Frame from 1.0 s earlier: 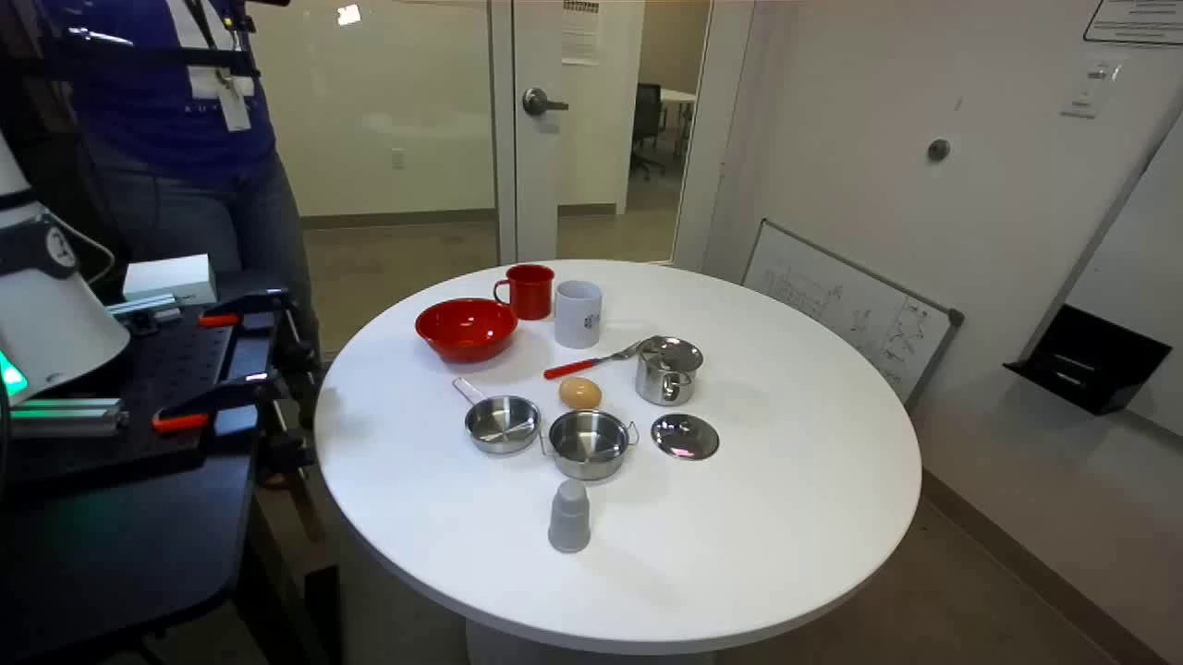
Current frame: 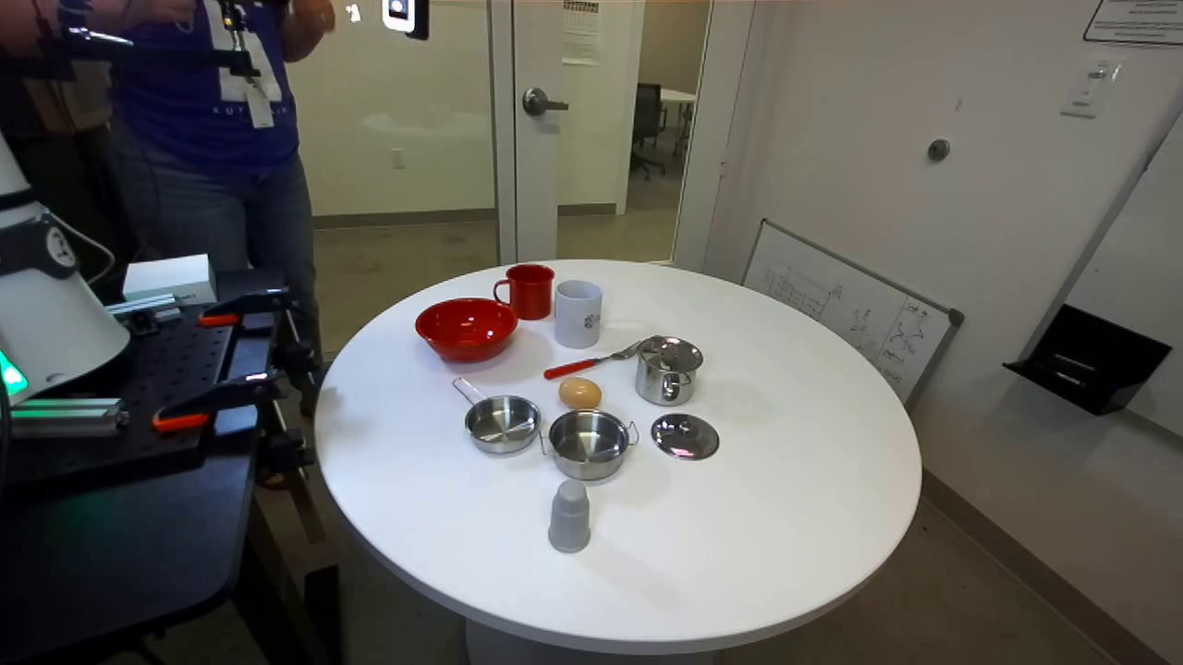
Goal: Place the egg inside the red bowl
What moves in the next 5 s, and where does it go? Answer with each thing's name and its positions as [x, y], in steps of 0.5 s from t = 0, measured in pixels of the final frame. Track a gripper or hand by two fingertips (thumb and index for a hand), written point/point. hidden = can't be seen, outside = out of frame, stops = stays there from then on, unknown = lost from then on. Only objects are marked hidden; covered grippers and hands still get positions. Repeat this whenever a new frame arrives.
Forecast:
brown egg: [580, 393] [580, 393] [580, 393] [580, 393] [580, 393] [580, 393] [580, 393] [580, 393] [580, 393] [591, 379] [601, 364]
human hand on the left: [187, 2]/[194, 15] [268, 79]/[255, 100] outside outside [187, 9]/[199, 22] [199, 34]/[210, 57] [189, 50]/[203, 78] [183, 50]/[199, 77] [177, 50]/[192, 76] [178, 44]/[193, 67] [179, 39]/[194, 59]
human hand on the right: [322, 11]/[333, 22] [314, 198]/[327, 196] stops
gripper: [403, 31]/[419, 42] [490, 187]/[492, 175] [509, 277]/[503, 253] [512, 281]/[507, 256] [537, 332]/[535, 305] [562, 370]/[564, 340] [572, 386]/[577, 355] [572, 397]/[579, 366] [571, 402]/[578, 376] [574, 401]/[578, 386] [592, 376]/[593, 361]

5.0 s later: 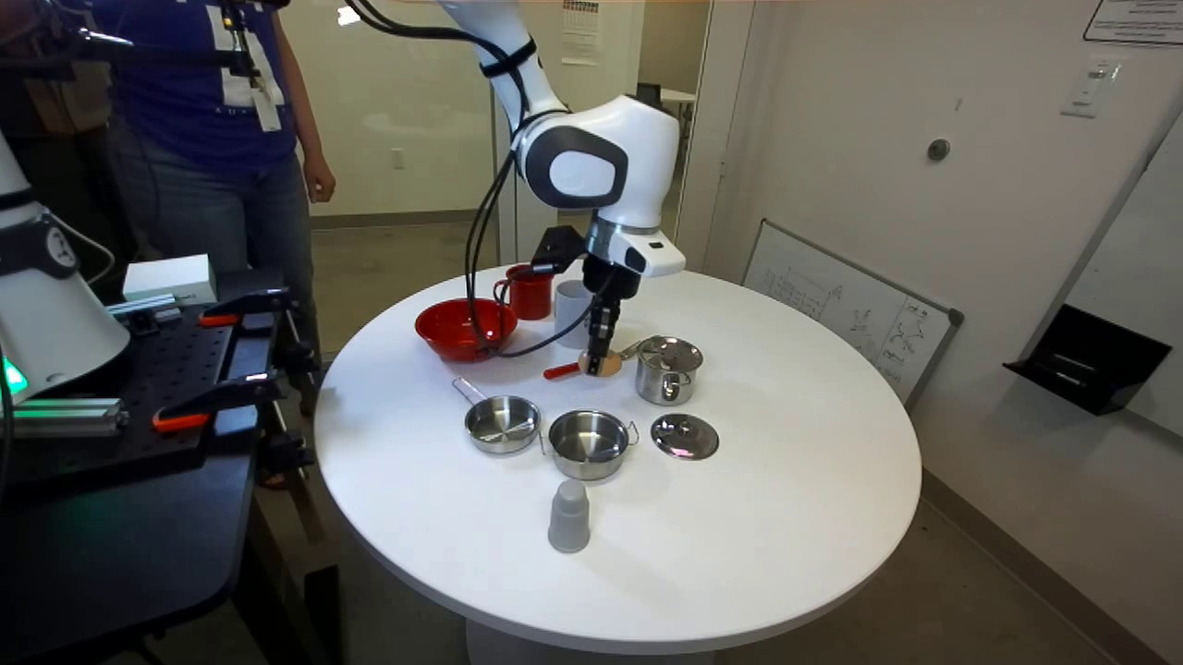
brown egg: [601, 364] [568, 311] [527, 296] [523, 297] [496, 305] [482, 314] [475, 325] [468, 334] stops
human hand on the left: [179, 39]/[194, 59] outside [163, 0]/[177, 6] [197, 2]/[216, 14] [192, 22]/[208, 38] [194, 36]/[208, 55] [199, 47]/[212, 68] [204, 57]/[217, 81] [208, 60]/[224, 79] [209, 60]/[226, 79] [203, 57]/[216, 81]
gripper: [592, 376]/[593, 361] [564, 321]/[558, 306] [527, 310]/[516, 295] [525, 311]/[514, 296] [496, 317]/[486, 301] [471, 338]/[464, 321] [458, 354]/[452, 337] [466, 352]/[460, 335] [471, 349]/[465, 333] [471, 355]/[465, 338] [479, 358]/[468, 327]

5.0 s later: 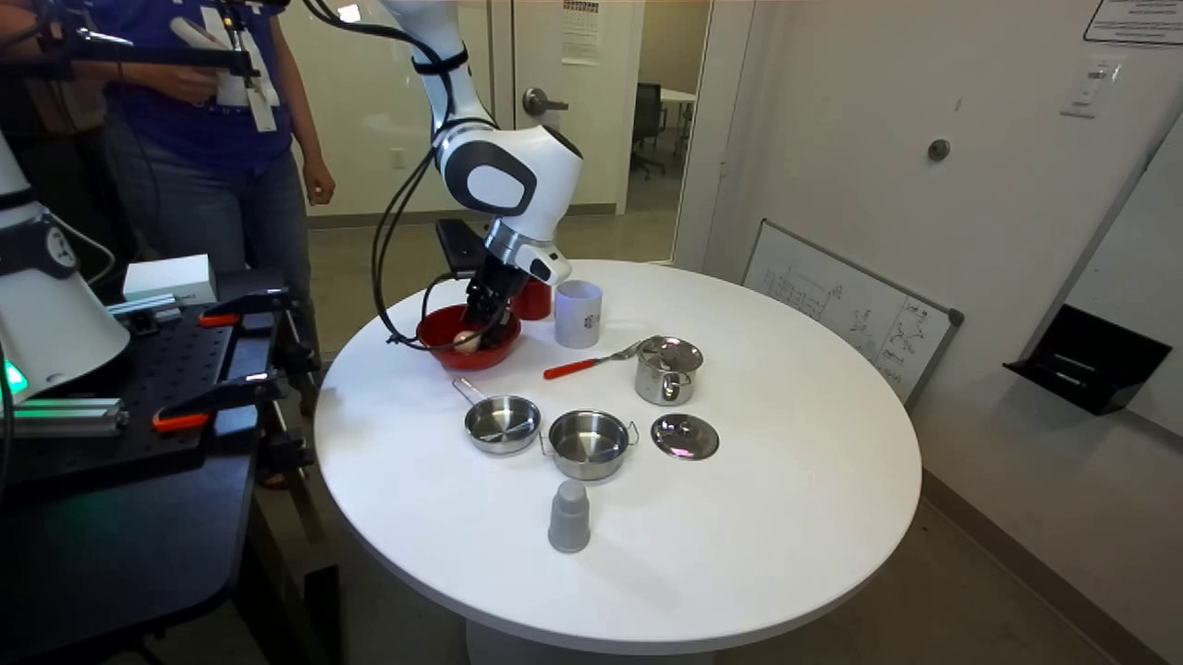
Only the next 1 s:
human hand on the left: [203, 57]/[216, 81] [189, 0]/[205, 6] outside
gripper: [479, 358]/[468, 327] [485, 352]/[474, 321] [506, 315]/[494, 286]

